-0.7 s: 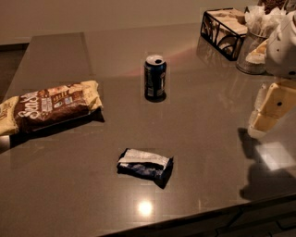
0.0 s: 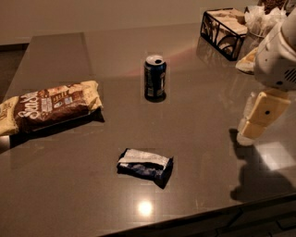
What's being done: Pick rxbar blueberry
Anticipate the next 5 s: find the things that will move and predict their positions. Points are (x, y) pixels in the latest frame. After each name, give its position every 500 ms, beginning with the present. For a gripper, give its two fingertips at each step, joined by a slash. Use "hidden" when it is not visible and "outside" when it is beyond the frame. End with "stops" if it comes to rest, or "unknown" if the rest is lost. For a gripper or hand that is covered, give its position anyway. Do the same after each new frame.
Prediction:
blue RXBAR blueberry bar: (145, 165) (145, 165) (145, 165) (145, 165) (145, 165) (145, 165) (145, 165) (147, 162) (160, 145) (172, 125) (176, 105)
robot gripper: (243, 142)/(237, 66) (225, 156)/(219, 81) (206, 173)/(199, 97) (189, 189)/(179, 111) (177, 201)/(163, 124) (169, 203)/(154, 132) (159, 197)/(148, 140) (155, 178)/(151, 153) (167, 156)/(163, 140) (180, 135)/(174, 117) (185, 115)/(177, 95)

